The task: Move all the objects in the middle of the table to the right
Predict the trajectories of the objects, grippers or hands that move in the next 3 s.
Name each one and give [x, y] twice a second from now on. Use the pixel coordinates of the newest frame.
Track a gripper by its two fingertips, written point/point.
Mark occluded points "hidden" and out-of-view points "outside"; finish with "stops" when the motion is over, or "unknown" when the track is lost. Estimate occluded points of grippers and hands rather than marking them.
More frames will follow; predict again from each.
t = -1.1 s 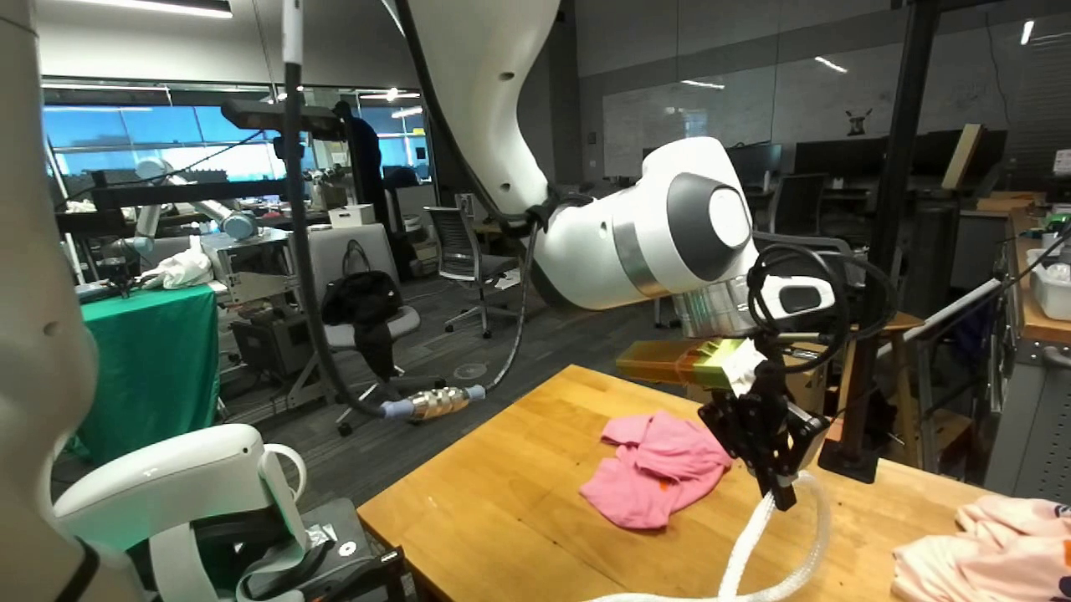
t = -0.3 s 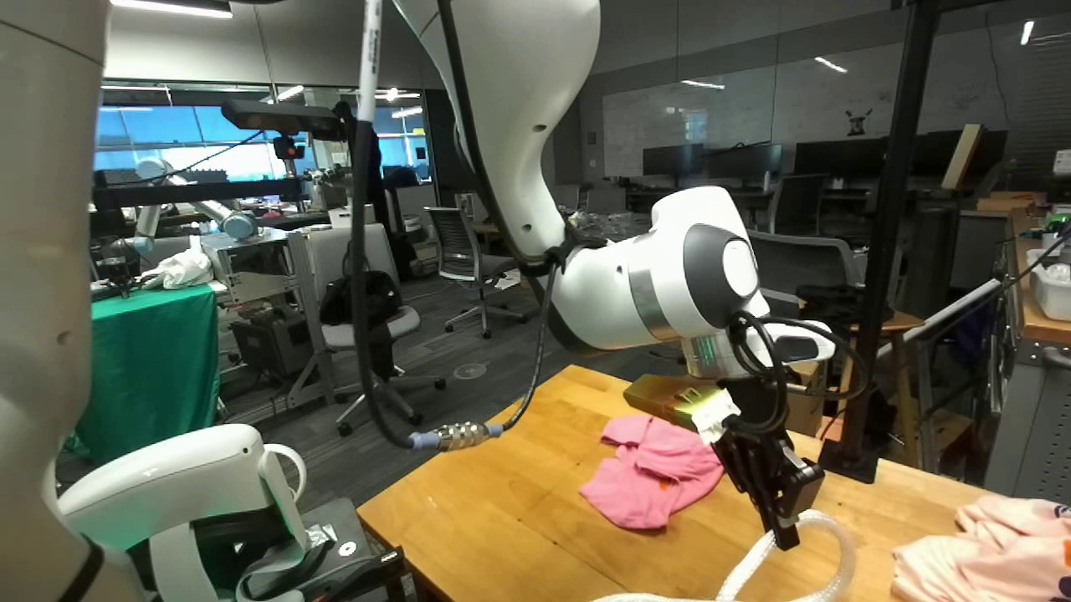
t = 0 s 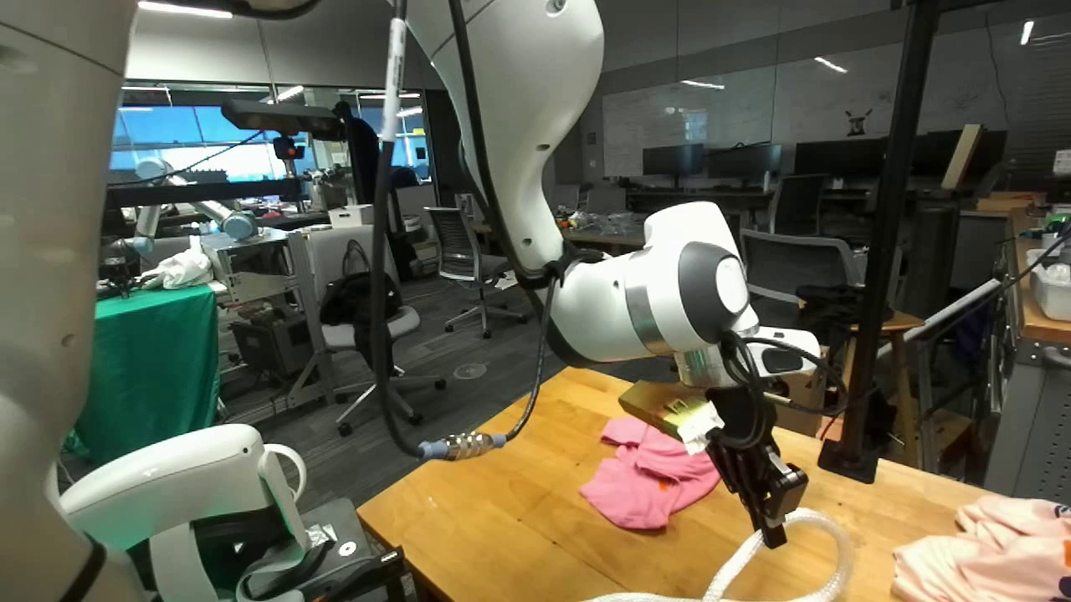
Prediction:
white rope: [761, 575] [747, 580] [730, 584] [738, 582] stops
gripper: [776, 542]/[769, 537] [755, 566]/[749, 561] [741, 577]/[735, 572] [763, 572]/[754, 566] [800, 566]/[749, 543] [781, 479]/[697, 458] [780, 355]/[677, 342]

